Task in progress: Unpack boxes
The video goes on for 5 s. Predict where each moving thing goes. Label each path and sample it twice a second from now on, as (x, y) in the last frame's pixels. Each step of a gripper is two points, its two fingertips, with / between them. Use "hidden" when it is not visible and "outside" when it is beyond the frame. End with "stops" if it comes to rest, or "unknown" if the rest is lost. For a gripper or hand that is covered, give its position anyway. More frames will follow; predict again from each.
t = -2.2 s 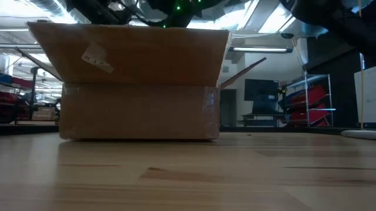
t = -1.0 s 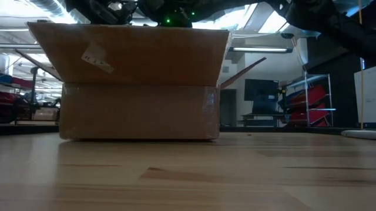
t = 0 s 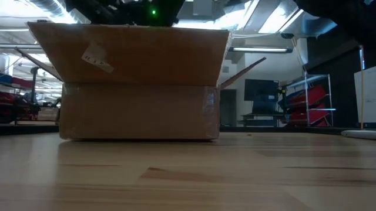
open cardboard box: (139, 88) (139, 88) (135, 87) (134, 94) (132, 101) (132, 105) (131, 105) (130, 102) (124, 94) (120, 87) (120, 87)
left gripper: (132, 72)/(144, 71) (132, 72)/(144, 71) (133, 73)/(145, 72) (138, 78)/(149, 77) (142, 81)/(153, 80) (142, 82)/(153, 81) (142, 85)/(153, 83) (142, 93)/(152, 91) (140, 91)/(151, 90) (136, 84)/(147, 83) (135, 78)/(147, 76)
right gripper: (131, 70)/(147, 72) (126, 88)/(143, 91) (114, 98)/(130, 101) (106, 106)/(122, 108) (101, 111)/(116, 114) (102, 112)/(115, 115) (103, 115)/(114, 117) (104, 118)/(114, 120) (104, 116)/(113, 118) (113, 108)/(121, 111) (117, 104)/(126, 107)

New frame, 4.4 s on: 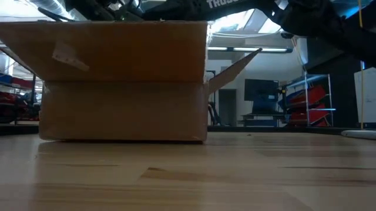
open cardboard box: (120, 87) (120, 87) (120, 87) (119, 86) (118, 86) (115, 85) (115, 85) (118, 86) (126, 86) (134, 86) (133, 86)
left gripper: (136, 85)/(147, 84) (135, 79)/(147, 78) (135, 73)/(146, 72) (133, 70)/(145, 69) (129, 72)/(141, 71) (123, 80)/(137, 78) (121, 79)/(135, 78) (124, 80)/(138, 79) (125, 80)/(139, 79) stops
right gripper: (112, 109)/(120, 111) (116, 105)/(125, 108) (121, 101)/(130, 104) (119, 98)/(129, 101) (115, 102)/(127, 104) (108, 109)/(121, 112) (107, 108)/(120, 110) (113, 108)/(126, 110) (120, 106)/(132, 108) (126, 104)/(139, 106) (125, 104)/(138, 106)

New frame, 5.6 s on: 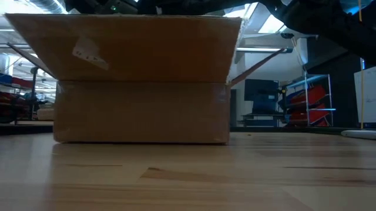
open cardboard box: (140, 86) (174, 86) (169, 85) (165, 84) (161, 84) (161, 84) (163, 84) (167, 83) stops
left gripper: (130, 80)/(142, 79) (137, 81)/(147, 80) (134, 80)/(145, 79) (131, 79)/(142, 78) (129, 78)/(140, 77) (128, 79)/(140, 78) (130, 78)/(142, 77) (134, 76)/(146, 75) stops
right gripper: (132, 103)/(145, 105) (152, 99)/(164, 101) (150, 96)/(162, 98) (149, 93)/(161, 96) (147, 92)/(159, 94) (144, 95)/(156, 97) (146, 94)/(158, 96) (152, 90)/(163, 92) (151, 88)/(163, 91) (150, 88)/(162, 91) (152, 93)/(163, 95)

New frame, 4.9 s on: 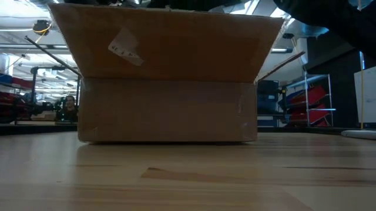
open cardboard box: (167, 83) (170, 83) (170, 83) (176, 83) (184, 84) (192, 85) (189, 87) (185, 88) stops
translucent white plastic bag: hidden hidden hidden hidden hidden (134, 95) (131, 94) (128, 92) (130, 89) (133, 86) (134, 85)
black cable: hidden hidden hidden hidden hidden (124, 81) (123, 79) (121, 77) (120, 75) (123, 73) (124, 74)
left gripper: (135, 77)/(146, 76) (136, 79)/(148, 77) (138, 79)/(149, 78) (142, 81)/(152, 80) (145, 83)/(155, 81) (149, 85)/(158, 83) (149, 86)/(158, 84) (148, 86)/(157, 84) (146, 79)/(154, 78) (143, 61)/(148, 60) (142, 51)/(146, 50)
right gripper: (151, 93)/(163, 95) (154, 94)/(166, 97) (156, 93)/(167, 95) (160, 94)/(170, 96) (165, 95)/(174, 97) (169, 96)/(178, 99) (168, 98)/(176, 101) (165, 99)/(174, 101) (164, 87)/(173, 89) (163, 64)/(172, 66) (163, 57)/(173, 60)

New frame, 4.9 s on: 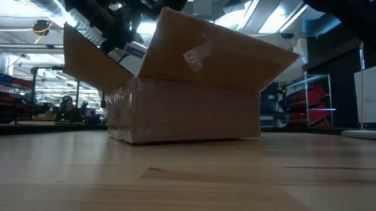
translucent white plastic bag: (135, 84) (130, 90) (123, 97) (116, 102) (108, 105) (105, 105) (104, 107) (97, 108) (89, 108) (86, 111) (86, 111)
black cable: (125, 74) (124, 78) (124, 84) hidden hidden hidden (119, 95) (114, 93) (104, 91) (100, 97) (100, 97)
left gripper: (143, 50)/(147, 49) (139, 56)/(144, 55) (138, 65)/(143, 64) (135, 70)/(139, 69) (130, 74)/(135, 73) (125, 71)/(130, 70) (124, 65)/(129, 64) (117, 64)/(122, 63) (105, 67)/(115, 66) (95, 63)/(120, 61) (75, 52)/(102, 46)
right gripper: (163, 55)/(173, 57) (162, 67)/(172, 69) (160, 79)/(169, 81) (154, 90)/(165, 92) (148, 100)/(159, 103) (153, 88)/(163, 90) (166, 74)/(176, 77) (158, 68)/(169, 70) (149, 61)/(160, 63) (149, 60)/(159, 62) (146, 56)/(156, 59)

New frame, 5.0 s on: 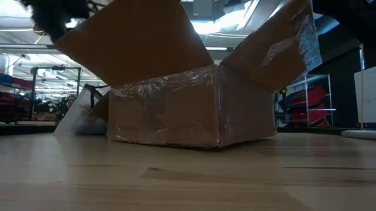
left gripper: (75, 52)/(102, 46) (74, 74)/(98, 63) (65, 64)/(91, 50) (55, 42)/(72, 34) (44, 23)/(54, 20) (46, 29)/(56, 26) (56, 58)/(69, 48) (63, 82)/(83, 74) (81, 94)/(90, 89) (92, 97)/(100, 95) (94, 90)/(103, 87)
right gripper: (146, 56)/(156, 59) (142, 48)/(153, 50) (140, 43)/(151, 45) (139, 36)/(149, 38) (138, 32)/(149, 34) (137, 32)/(148, 35) (134, 35)/(145, 37) (127, 39)/(137, 41) (114, 47)/(125, 49) (109, 51)/(119, 53) (108, 52)/(119, 54)

